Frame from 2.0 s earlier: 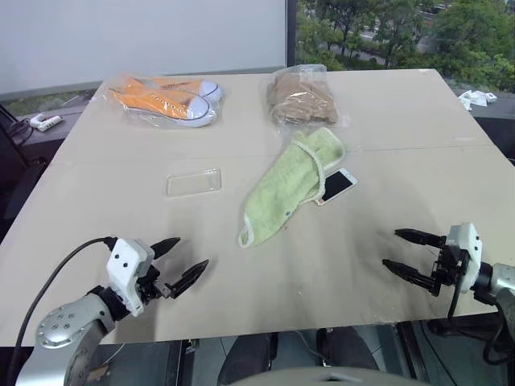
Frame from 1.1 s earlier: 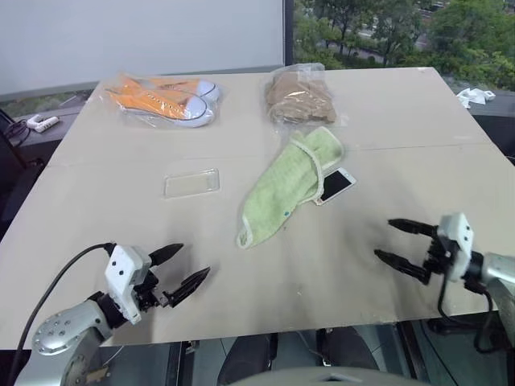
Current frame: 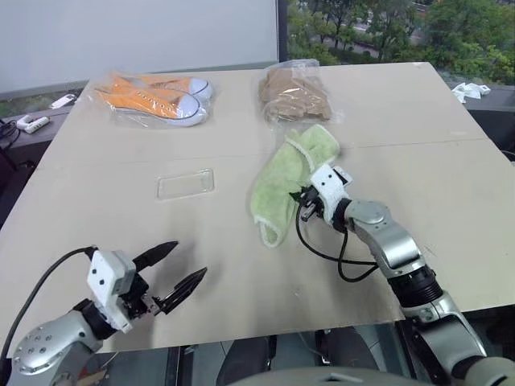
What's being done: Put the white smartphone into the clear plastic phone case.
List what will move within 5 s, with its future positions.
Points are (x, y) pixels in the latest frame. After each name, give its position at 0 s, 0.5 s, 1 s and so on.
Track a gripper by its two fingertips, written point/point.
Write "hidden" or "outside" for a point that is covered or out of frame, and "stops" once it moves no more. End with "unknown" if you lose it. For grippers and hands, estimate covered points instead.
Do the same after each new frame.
green towel: (291, 180) (369, 96) (397, 114) (411, 126) (418, 136) (419, 140) (411, 152) stops
clear plastic phone case: (186, 184) (186, 184) (181, 186) (180, 186) (183, 184) (186, 183) (185, 183) (187, 183) (189, 182) (191, 183) (203, 187)
left gripper: (179, 241)/(208, 268) (217, 203)/(244, 233) (241, 181)/(268, 213) (235, 171)/(264, 198) (228, 172)/(258, 197) (226, 172)/(256, 197) (223, 174)/(252, 198) (204, 181)/(234, 201) (186, 177)/(213, 193) (188, 182)/(206, 195) (208, 194)/(211, 197)
right gripper: (293, 192)/(290, 195) (397, 85)/(395, 90) (417, 89)/(415, 93) (438, 100)/(435, 104) (453, 114)/(449, 119) (453, 106)/(449, 110) (456, 113)/(449, 122) (369, 154)/(353, 184) (340, 175)/(328, 210) (337, 183)/(325, 219) (341, 182)/(329, 220)

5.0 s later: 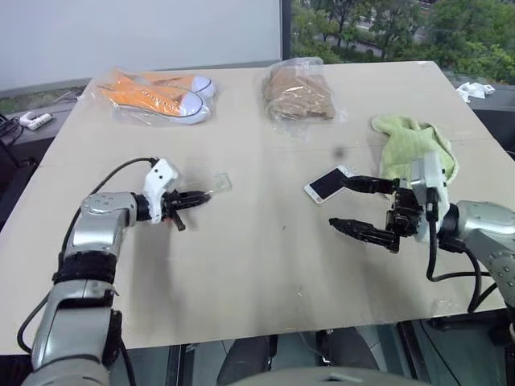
green towel: (414, 154) (410, 153) (416, 155) (416, 155) (407, 153) (407, 152) (406, 152) (403, 152) (402, 154) (405, 152) (408, 151)
clear plastic phone case: (203, 187) (282, 228) (284, 233) (284, 233) (278, 235) stops
white smartphone: (329, 184) (327, 184) (332, 185) (332, 185) (323, 184) (322, 188) (321, 192) (319, 194) (318, 192) (304, 202) (296, 222)
left gripper: (208, 194)/(211, 197) (290, 232)/(292, 237) (292, 232)/(302, 252) (268, 212)/(282, 247) (216, 206)/(233, 238) (214, 207)/(232, 240) (213, 209)/(230, 242) (213, 213)/(229, 246) (216, 213)/(230, 249) (204, 210)/(220, 242) (209, 207)/(223, 232)
right gripper: (341, 182)/(329, 220) (370, 219)/(365, 263) (366, 212)/(360, 257) (360, 198)/(351, 240) (336, 158)/(330, 188) (337, 167)/(331, 194) (337, 176)/(331, 201) (335, 183)/(331, 208) (335, 183)/(331, 206) (321, 188)/(322, 215) (311, 202)/(317, 233)

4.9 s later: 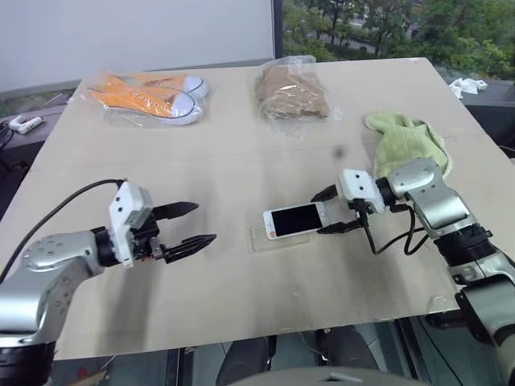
white smartphone: (296, 220) (296, 227) (301, 233) (297, 228) stops
left gripper: (200, 205)/(216, 236) (246, 216)/(248, 220) (277, 232)/(278, 235) (280, 232)/(282, 235) (281, 232)/(283, 235) (282, 232)/(284, 235) (283, 233)/(285, 236) (281, 232)/(283, 235) (281, 230)/(282, 234) (283, 231)/(285, 234) (256, 214)/(258, 217)
right gripper: (311, 200)/(317, 232) (311, 207)/(316, 238) (315, 214)/(321, 244) (312, 211)/(316, 240) (312, 209)/(317, 239) (312, 208)/(317, 237) (312, 207)/(319, 236) (316, 211)/(320, 247) (332, 199)/(332, 230) (339, 208)/(339, 217) (342, 210)/(341, 213)

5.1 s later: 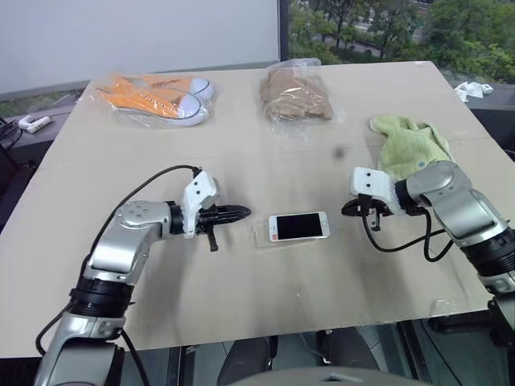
left gripper: (249, 210)/(251, 212) (261, 216)/(262, 219) (275, 218)/(277, 221) (281, 217)/(282, 220) (281, 218)/(283, 221) (282, 222)/(283, 226) (282, 226)/(284, 229) (281, 229)/(283, 232) (280, 231)/(282, 234) stops
right gripper: (342, 209)/(341, 212) (329, 195)/(330, 223) (315, 207)/(318, 240) (311, 210)/(315, 240) stops

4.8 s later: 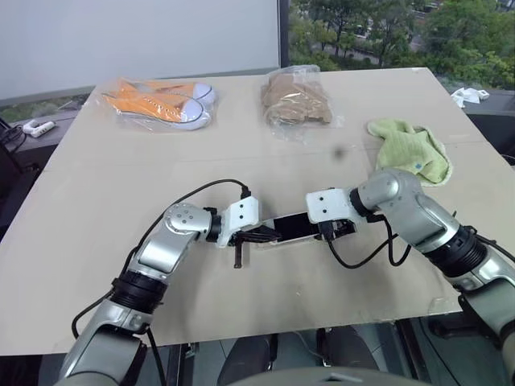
green towel: (408, 158) (408, 158) (406, 157) (405, 156) (406, 155) (406, 153) (402, 151) (398, 151) (402, 152) stops
white smartphone: (295, 227) (295, 226) (292, 222) (291, 219) (291, 216) (290, 215) (286, 213) (283, 212) (278, 205) (280, 212) (283, 222)
left gripper: (281, 233)/(282, 236) (282, 236)/(283, 239) (274, 222)/(275, 225) (268, 214)/(270, 217) (264, 208)/(265, 211) (252, 208)/(253, 211) (238, 226)/(240, 229) (233, 230)/(235, 233) (235, 223)/(236, 226) (245, 225)/(246, 228) (257, 228)/(258, 231)
right gripper: (308, 209)/(314, 237) (307, 207)/(315, 236) (309, 211)/(311, 245) (309, 210)/(310, 251) (308, 202)/(316, 244) (308, 193)/(318, 227) (302, 195)/(311, 224) (298, 195)/(305, 220) (294, 187)/(300, 210) (297, 192)/(303, 217) (301, 200)/(307, 227)

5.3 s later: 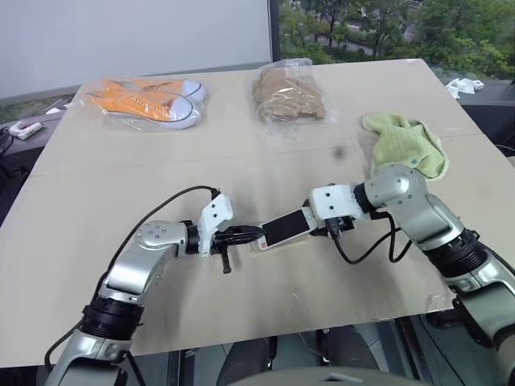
right gripper: (303, 205)/(310, 233) (303, 206)/(308, 232) (300, 207)/(307, 245) (300, 203)/(308, 234) (300, 207)/(308, 237) (301, 208)/(307, 236) (300, 206)/(305, 233) (299, 207)/(302, 234) (297, 207)/(299, 236) (294, 206)/(297, 234) (291, 205)/(296, 233)

